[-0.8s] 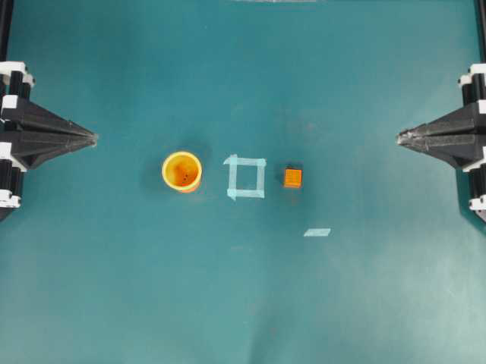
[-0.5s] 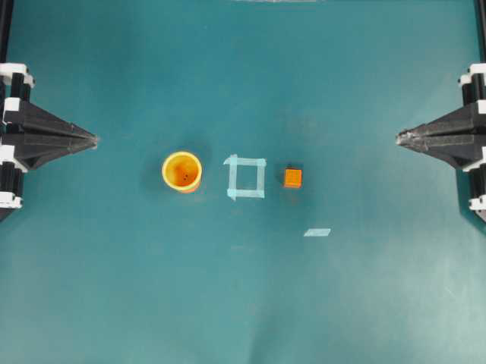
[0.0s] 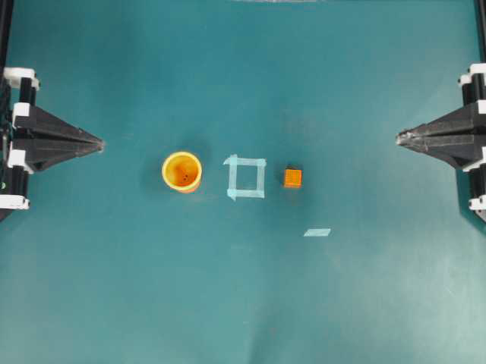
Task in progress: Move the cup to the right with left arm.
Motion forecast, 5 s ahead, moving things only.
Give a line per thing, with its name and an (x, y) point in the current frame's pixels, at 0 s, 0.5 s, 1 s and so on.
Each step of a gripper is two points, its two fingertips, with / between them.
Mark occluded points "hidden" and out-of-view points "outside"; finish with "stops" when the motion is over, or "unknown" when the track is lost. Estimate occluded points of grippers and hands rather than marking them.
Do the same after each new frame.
orange plastic cup: (182, 172) (182, 172) (182, 172) (182, 172) (182, 172) (183, 171) (190, 167) (199, 162) (236, 163) (295, 164) (348, 163)
robot's left gripper: (96, 137)/(96, 144) (114, 130)/(111, 169) (136, 140)/(133, 185) (151, 151)/(149, 196) (168, 152)/(168, 195) (188, 152)/(189, 194) (195, 153)/(196, 190) (205, 144)/(205, 183) (244, 146)/(244, 187) (307, 146)/(308, 187) (361, 145)/(362, 186)
robot's right gripper: (408, 147)/(406, 128) (408, 147)/(406, 128) (409, 146)/(407, 127) (409, 145)/(407, 126) (410, 145)/(408, 125) (410, 145)/(408, 125) (410, 145)/(408, 125) (411, 144)/(409, 124) (414, 140)/(412, 120) stops

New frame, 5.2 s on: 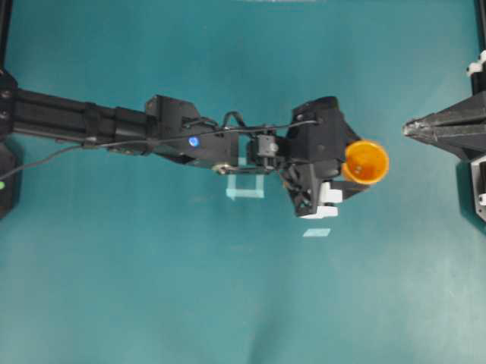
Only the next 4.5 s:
orange plastic cup: (365, 162) (386, 171) (393, 165) stops
robot's left gripper: (375, 145)/(377, 187) (396, 152)/(398, 194) (404, 146)/(406, 188) stops

